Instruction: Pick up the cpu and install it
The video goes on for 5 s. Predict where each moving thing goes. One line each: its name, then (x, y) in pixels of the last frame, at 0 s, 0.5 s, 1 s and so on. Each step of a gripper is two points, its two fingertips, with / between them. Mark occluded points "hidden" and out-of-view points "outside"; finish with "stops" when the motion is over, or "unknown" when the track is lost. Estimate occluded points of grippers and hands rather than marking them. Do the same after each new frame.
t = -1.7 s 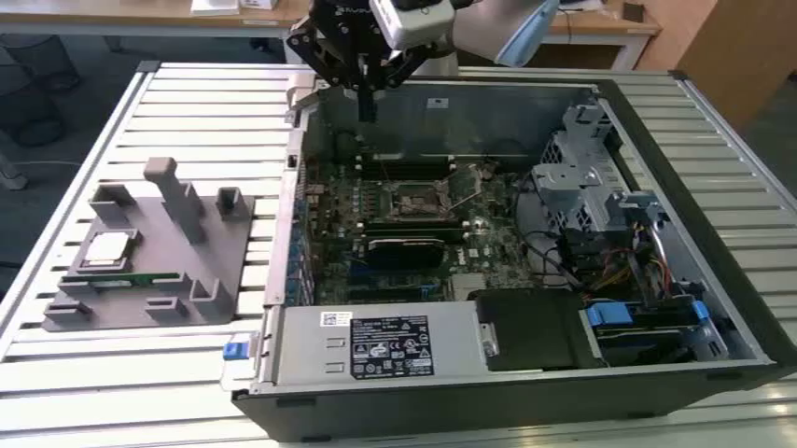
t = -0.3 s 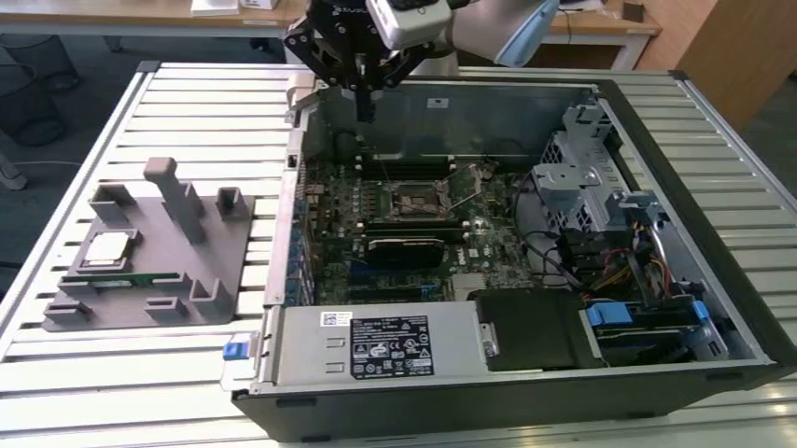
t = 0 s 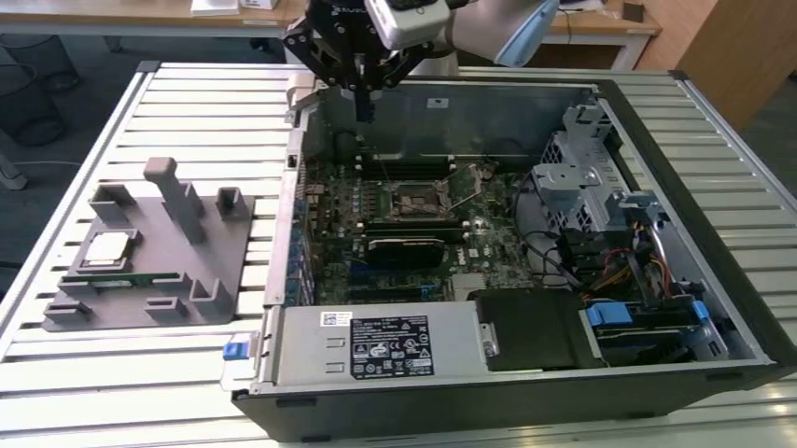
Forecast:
gripper: (364, 130)/(364, 130) (362, 130)/(362, 130) (361, 130)/(361, 130) (361, 130)/(360, 130) (359, 130)/(358, 130) (357, 130)/(356, 130) (355, 130)/(355, 130) (354, 130)/(353, 130) (349, 130)/(349, 130) stops

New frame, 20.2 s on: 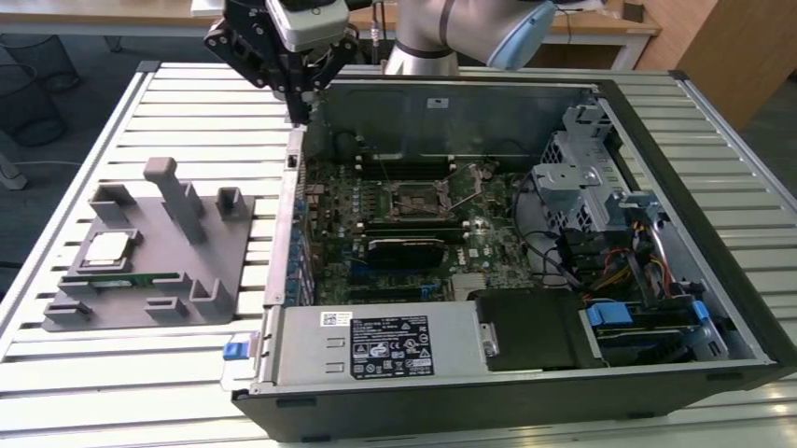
gripper: (304, 132)/(303, 132) (302, 132)/(302, 132) (300, 133)/(299, 133) (295, 133)/(295, 133) (288, 133)/(287, 133) (281, 133)/(280, 133) (275, 133)/(274, 133) (271, 133)/(270, 133) (267, 133)/(266, 133) (263, 133)/(262, 133) (258, 134)/(258, 134)

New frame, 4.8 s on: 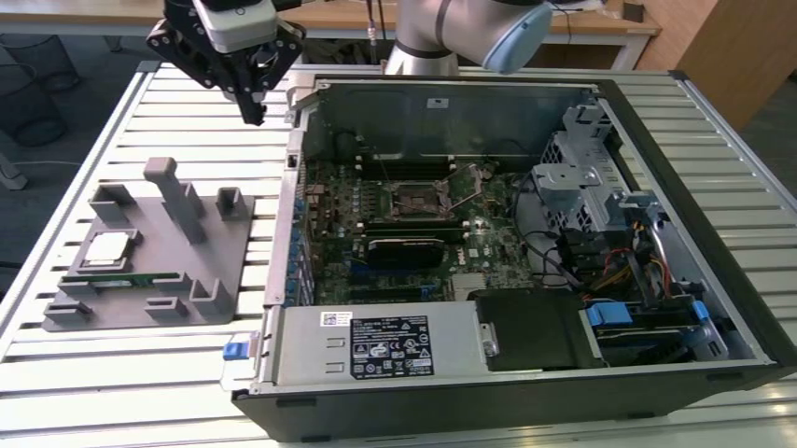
gripper: (260, 134)/(260, 133) (256, 134)/(255, 134) (252, 134)/(251, 134) (248, 134)/(247, 134) (244, 134)/(244, 134) (238, 135)/(237, 135) (222, 135)/(222, 135) (203, 137)/(202, 137) (184, 138)/(183, 138) (171, 139)/(171, 139) (170, 139)/(169, 139)

